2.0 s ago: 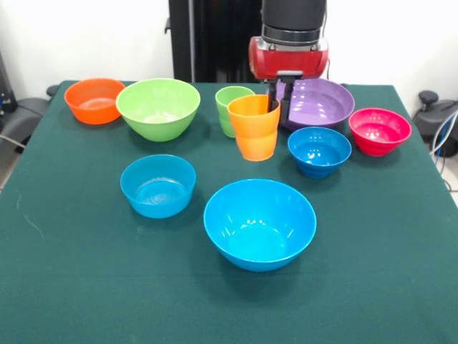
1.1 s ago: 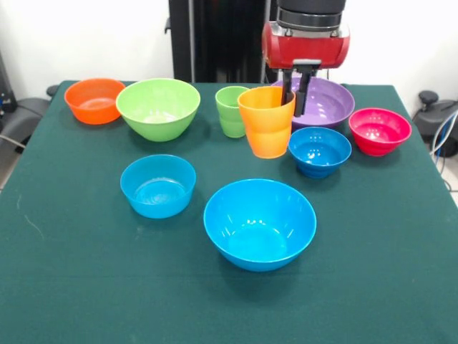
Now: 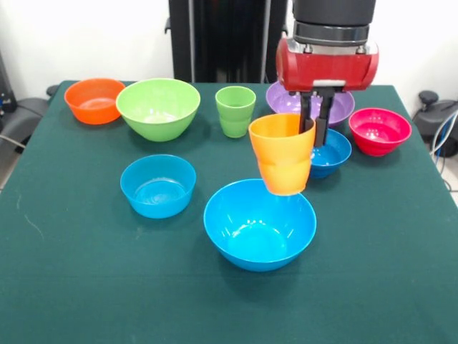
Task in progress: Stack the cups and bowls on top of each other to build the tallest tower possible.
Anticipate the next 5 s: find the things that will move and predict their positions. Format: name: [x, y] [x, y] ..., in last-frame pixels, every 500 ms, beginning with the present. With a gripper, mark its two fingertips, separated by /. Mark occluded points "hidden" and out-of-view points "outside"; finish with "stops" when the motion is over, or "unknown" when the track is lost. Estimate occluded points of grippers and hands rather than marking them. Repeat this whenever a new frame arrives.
orange cup: [283, 153] [283, 165] [276, 178] [260, 191] [248, 192] [249, 190] [250, 188] [254, 197] [268, 214] [270, 221] [270, 221]
gripper: [317, 146]/[317, 146] [316, 160]/[316, 160] [307, 174]/[307, 174] [291, 187]/[291, 187] [278, 187]/[278, 187] [279, 185]/[279, 185] [281, 183]/[281, 183] [283, 190]/[283, 190] [295, 199]/[279, 200] [306, 197]/[278, 199] [302, 190]/[274, 192]

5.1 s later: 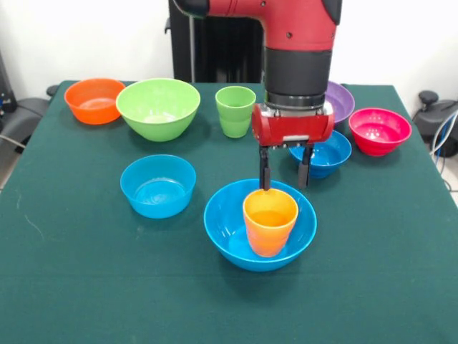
gripper: [302, 188]/[274, 189] [290, 160]/[261, 160] [252, 146]/[221, 144] [254, 147]/[224, 146] [270, 150]/[241, 150] [291, 143]/[264, 144] [322, 134]/[296, 135] [357, 130]/[331, 131] [380, 133]/[353, 133] [374, 143]/[348, 143] [367, 152]/[343, 152]

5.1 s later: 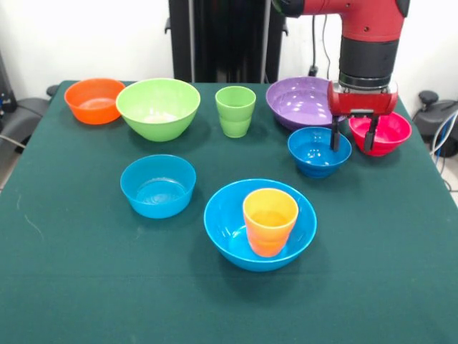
gripper: [366, 152]/[342, 152] [363, 140]/[339, 139] [383, 124]/[357, 123] [414, 116]/[387, 115] [431, 119]/[405, 115] [414, 133]/[390, 128] [397, 148]/[374, 142] [398, 154]/[376, 148] [403, 155]/[380, 148] [410, 152]/[387, 146] [424, 147]/[398, 141]

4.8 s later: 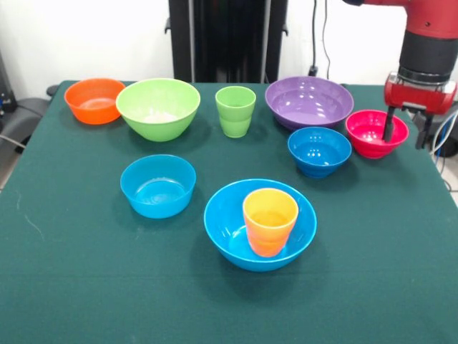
pink bowl: [376, 133] [376, 133] [376, 133] [376, 133] [376, 133] [377, 131] [371, 131] [367, 132] stops
gripper: [418, 150]/[393, 144] [433, 142]/[406, 137] [430, 144]/[403, 138] [422, 146]/[397, 140] [413, 149]/[388, 143] [398, 158]/[374, 151] [387, 166]/[364, 159] [385, 167]/[362, 160] [393, 158]/[370, 152] [417, 137]/[392, 131] [418, 133]/[393, 127]

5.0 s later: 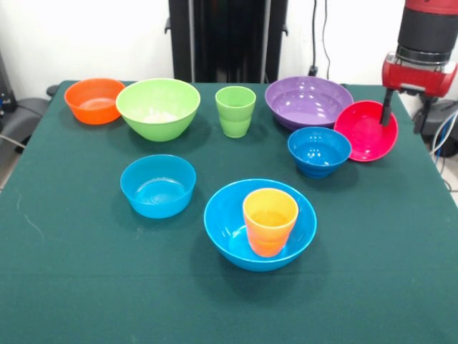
pink bowl: [366, 131] [366, 131] [366, 131] [366, 131] [370, 132] [382, 135] [381, 136] [377, 132] [367, 118] [354, 92] [354, 77]
gripper: [415, 135]/[389, 129] [396, 149]/[372, 142] [392, 153]/[369, 146] [402, 149]/[380, 143] [417, 147]/[395, 142] [414, 145]/[411, 145] [414, 145]/[411, 145] [408, 140]/[406, 140] [394, 113]/[394, 113] [387, 92]/[387, 92] [388, 77]/[388, 77]

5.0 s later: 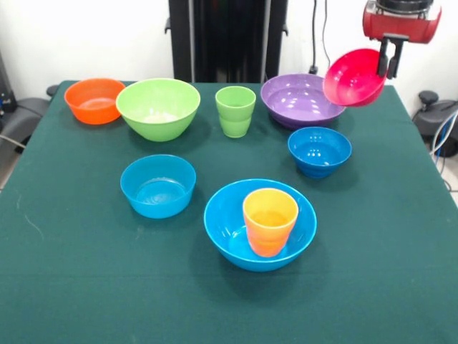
pink bowl: [354, 77] [344, 78] [320, 80] [293, 80] [276, 80] [275, 95] [262, 118] [244, 137] [243, 146] [248, 150] [253, 158]
gripper: [389, 79]/[389, 79] [382, 76]/[382, 76] [361, 74]/[361, 74] [341, 70]/[341, 70] [327, 69]/[327, 69] [328, 86]/[328, 86] [313, 114]/[313, 114] [290, 136]/[290, 136] [289, 146]/[289, 146] [294, 152]/[294, 152] [298, 159]/[298, 159]

